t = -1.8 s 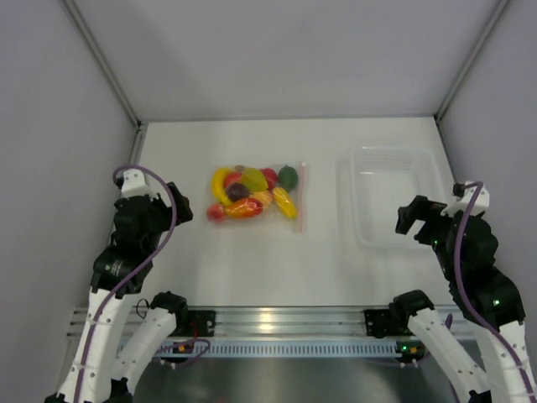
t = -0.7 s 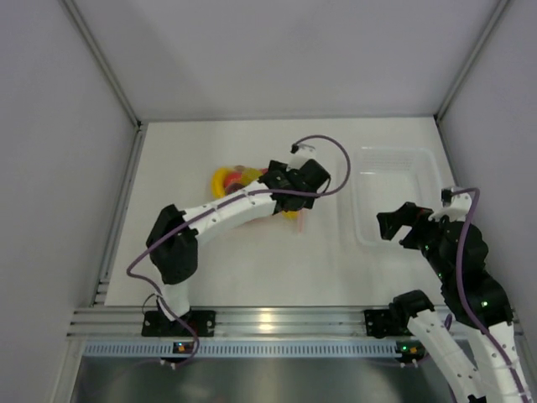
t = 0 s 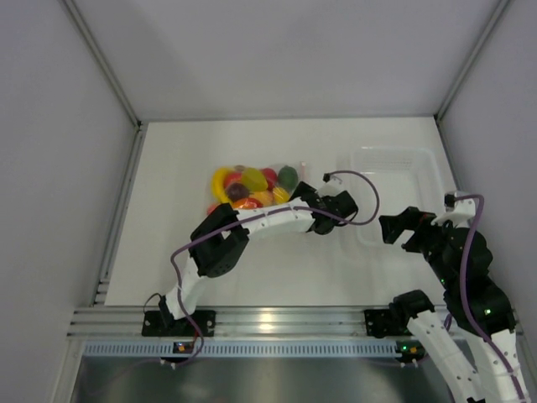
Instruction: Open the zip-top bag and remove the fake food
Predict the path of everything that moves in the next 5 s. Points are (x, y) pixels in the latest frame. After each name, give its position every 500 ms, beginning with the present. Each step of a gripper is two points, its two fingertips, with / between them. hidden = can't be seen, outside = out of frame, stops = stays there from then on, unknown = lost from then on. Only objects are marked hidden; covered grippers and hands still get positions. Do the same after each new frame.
clear zip-top bag of fake food: (257, 196) (257, 196) (257, 195) (267, 195) (278, 196) (300, 215) (288, 227) (299, 240) (290, 238) (291, 239) (297, 241)
green fake avocado: (288, 178) (288, 178) (288, 177) (293, 172) (299, 168) (322, 186) (323, 217) (331, 241) (319, 248) (320, 249) (325, 249)
red fake apple: (268, 178) (268, 178) (268, 177) (281, 181) (295, 184) (323, 210) (309, 236) (317, 258) (300, 259) (302, 261) (309, 262)
robot's left gripper: (286, 205)/(307, 217) (282, 211)/(299, 223) (289, 217)/(289, 217) (284, 200)/(284, 200) (274, 176)/(274, 176) (282, 187)/(282, 187) (281, 204)/(281, 204) stops
robot's right gripper: (382, 215)/(412, 220) (381, 216)/(411, 220) (380, 216)/(410, 220) (375, 213)/(405, 216) (362, 209)/(389, 206) (340, 223)/(359, 204) (348, 233)/(365, 211) (355, 251)/(371, 224) (355, 256)/(360, 241) (357, 258)/(358, 253) (358, 256)/(358, 256)

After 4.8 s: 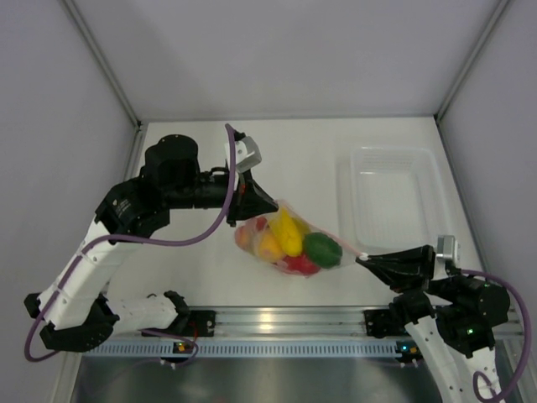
clear zip-top bag of fake food: (293, 240) (305, 244) (315, 248) (317, 253) (301, 240) (290, 233) (290, 235) (290, 234) (291, 233) (296, 235) (303, 236)
green fake avocado: (322, 250) (331, 245) (329, 242) (306, 241) (293, 225) (288, 213) (291, 216) (290, 216) (289, 217) (293, 219) (298, 221)
red fake apple: (304, 262) (319, 263) (331, 260) (334, 248) (314, 241) (301, 239) (302, 241) (305, 241) (307, 240) (313, 240) (320, 242)
robot's left gripper: (277, 206)/(277, 206) (276, 201)/(276, 201) (255, 176)/(267, 186) (266, 167)/(276, 187) (272, 157)/(276, 185) (288, 166)/(288, 191) (306, 189)/(304, 205) (312, 200)/(310, 207) (312, 203)/(311, 206) (311, 204)/(311, 206) (297, 195)/(297, 197)
robot's right gripper: (358, 256)/(358, 255) (360, 249)/(360, 249) (350, 217)/(350, 217) (318, 212)/(318, 212) (301, 192)/(301, 192) (301, 211)/(301, 211) (306, 212)/(306, 212) (308, 210)/(308, 209) (310, 208)/(310, 208) (314, 207)/(314, 207) (323, 205)/(323, 205)

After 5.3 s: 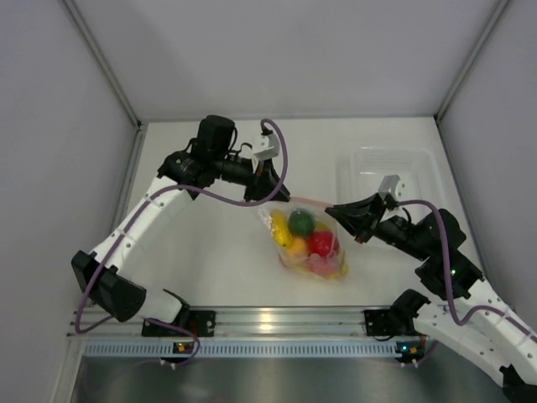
clear zip-top bag of fake food: (305, 235) (303, 226) (305, 225) (307, 225) (295, 223) (296, 230) (296, 234) (296, 236) (297, 238) (297, 239) (295, 235)
robot's left gripper: (289, 195)/(289, 197) (266, 182)/(266, 184) (259, 179)/(260, 181) (256, 179)/(256, 181) (255, 179)/(255, 181) (256, 168)/(259, 189) (275, 169)/(278, 188) (277, 180)/(279, 194) (283, 188)/(284, 202) (285, 193)/(285, 201) (284, 194)/(284, 194)
robot's right gripper: (326, 207)/(326, 207) (334, 208)/(334, 208) (342, 214)/(343, 214) (344, 213)/(344, 213) (328, 210)/(328, 210) (322, 209)/(322, 209) (319, 214)/(319, 214) stops

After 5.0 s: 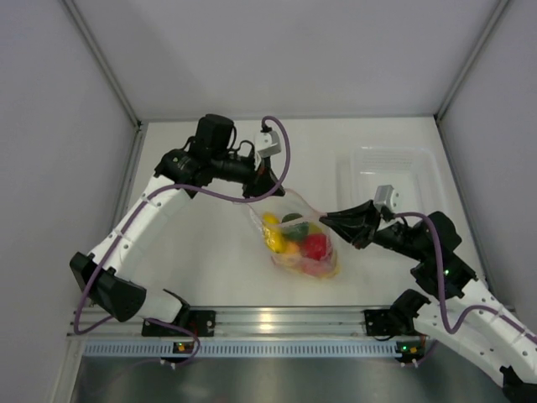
clear zip-top bag of fake food: (294, 235) (274, 211) (254, 187) (263, 204) (276, 209) (281, 211) (280, 213) (280, 215) (276, 215) stops
green fake avocado: (294, 227) (273, 204) (252, 182) (282, 201) (296, 210) (299, 212) (300, 214) (296, 218) (291, 218) stops
red fake apple: (315, 247) (291, 216) (267, 185) (281, 193) (294, 200) (301, 202) (303, 204) (303, 207) stops
robot's left gripper: (284, 192)/(284, 192) (261, 162)/(261, 162) (251, 144)/(251, 144) (277, 179)/(277, 179) (298, 187)/(298, 187) (301, 189)/(301, 189) (303, 193)/(303, 193) (305, 198)/(305, 198) (305, 201)/(305, 201) (301, 200)/(301, 200) (297, 198)/(297, 198)
robot's right gripper: (319, 217)/(320, 215) (310, 209)/(330, 183) (308, 196)/(330, 181) (314, 198)/(326, 194) (307, 212)/(313, 208) (302, 212)/(312, 205) (298, 215)/(313, 203) (296, 221)/(312, 206) (289, 222)/(304, 210) (283, 222)/(297, 211) (286, 219)/(296, 211)

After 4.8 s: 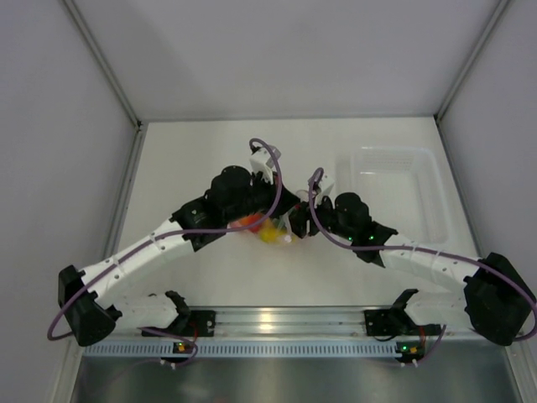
clear zip-top bag of fake food: (271, 214) (275, 213) (279, 212) (281, 212) (282, 211) (280, 210) (283, 211) (293, 216) (303, 220) (310, 227) (308, 231)
green fake avocado: (286, 217) (295, 212) (307, 212) (330, 205) (361, 187) (376, 187) (380, 196) (390, 197) (400, 199) (396, 192) (394, 192)
red fake apple: (300, 208) (298, 205) (298, 207) (299, 210) (299, 208) (297, 204) (299, 205) (308, 208) (317, 212) (324, 218) hidden
robot's left gripper: (299, 199)/(299, 199) (295, 195)/(295, 195) (293, 193)/(293, 193) (288, 191)/(288, 191) (290, 190)/(290, 190) (287, 186)/(287, 186) (288, 187)/(288, 187) (292, 191)/(292, 191) (302, 184)/(302, 184) (305, 193)/(305, 193) (314, 201)/(314, 201)
robot's right gripper: (284, 220)/(294, 212) (289, 215)/(300, 207) (301, 217)/(313, 209) (326, 214)/(340, 207) (370, 180)/(387, 181) (370, 180)/(387, 183) (364, 165)/(392, 171) (307, 195)/(316, 191) (300, 201)/(307, 198) (317, 208)/(326, 205) (329, 219)/(341, 217)

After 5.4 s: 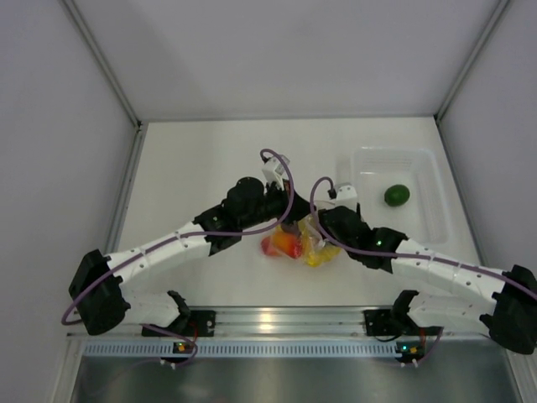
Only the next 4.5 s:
clear zip-top bag of fake food: (302, 233) (293, 230) (286, 227) (282, 226) (278, 223) (276, 218) (275, 214) (278, 215) stops
robot's left gripper: (314, 206)/(314, 206) (313, 207)/(313, 207) (317, 210)/(317, 210) (318, 211)/(318, 211) (317, 208)/(317, 208) (315, 207)/(315, 207) (313, 207)/(313, 207) (301, 204)/(301, 204) (297, 200)/(297, 200) (293, 197)/(293, 197)
robot's right gripper: (324, 229)/(342, 225) (313, 224)/(330, 222) (302, 219)/(322, 218) (296, 218)/(313, 217) (284, 213)/(301, 213) (278, 205)/(294, 206) (282, 205)/(297, 205) (291, 211)/(306, 209) (294, 212)/(309, 207) (302, 214)/(318, 210)

